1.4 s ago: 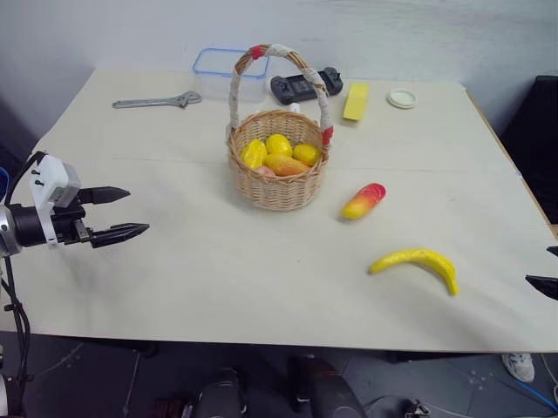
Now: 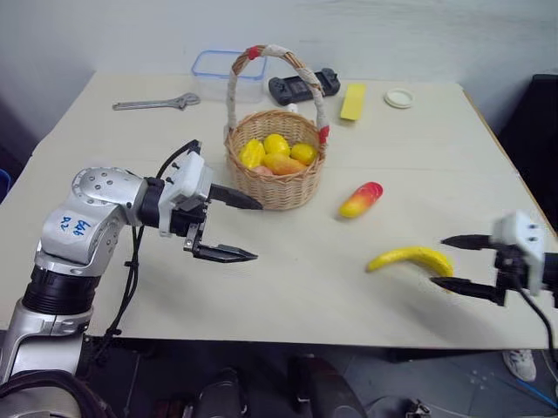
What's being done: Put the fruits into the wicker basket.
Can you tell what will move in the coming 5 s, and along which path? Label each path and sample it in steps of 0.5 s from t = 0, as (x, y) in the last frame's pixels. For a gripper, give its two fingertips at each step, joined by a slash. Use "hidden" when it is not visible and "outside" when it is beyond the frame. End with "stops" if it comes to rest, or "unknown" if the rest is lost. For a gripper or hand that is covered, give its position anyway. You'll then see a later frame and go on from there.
yellow banana: (418, 259) (417, 262) (364, 217) (282, 142) (267, 140) (265, 142) (262, 141) (257, 142) (254, 142) (260, 141) (270, 141)
red and yellow mango: (362, 200) (362, 200) (362, 199) (362, 198) (362, 198) (358, 197) (352, 196) (343, 196) (325, 192) (287, 145) (298, 152)
wicker basket with handle: (276, 150) (276, 150) (275, 149) (272, 147) (273, 146) (270, 147) (266, 147) (262, 147) (259, 147) (264, 146) (276, 146)
left gripper: (263, 207)/(258, 257) (267, 206)/(262, 255) (243, 193)/(246, 239) (206, 179)/(220, 221) (204, 176)/(221, 217) (226, 171)/(240, 213) (240, 167)/(252, 211) (237, 166)/(250, 209) (216, 162)/(233, 205) (203, 158)/(222, 200) (204, 159)/(224, 200)
right gripper: (440, 242)/(429, 279) (423, 252)/(415, 269) (372, 214)/(363, 223) (296, 146)/(289, 151) (288, 120)/(270, 137) (346, 162)/(321, 169) (369, 186)/(359, 186) (356, 186)/(347, 186) (332, 181)/(325, 179) (289, 131)/(282, 130) (330, 132)/(306, 145)

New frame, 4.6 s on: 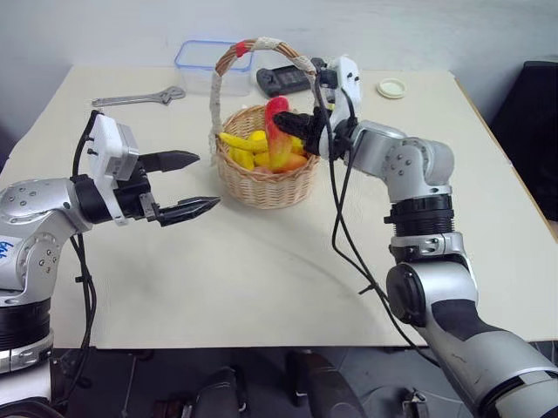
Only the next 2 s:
yellow banana: (262, 141) (268, 141) (264, 140) (301, 135) (339, 131)
red and yellow mango: (278, 134) (296, 152) (294, 152) (333, 152) (372, 152)
wicker basket with handle: (266, 146) (272, 146) (268, 146) (306, 143) (345, 139)
left gripper: (201, 158)/(221, 199) (206, 155)/(227, 197) (219, 143)/(239, 186) (234, 146)/(251, 191) (248, 150)/(263, 195)
right gripper: (279, 119)/(272, 118) (331, 127)/(306, 140) (342, 110)/(316, 122) (379, 113)/(360, 122) (416, 116)/(404, 122)

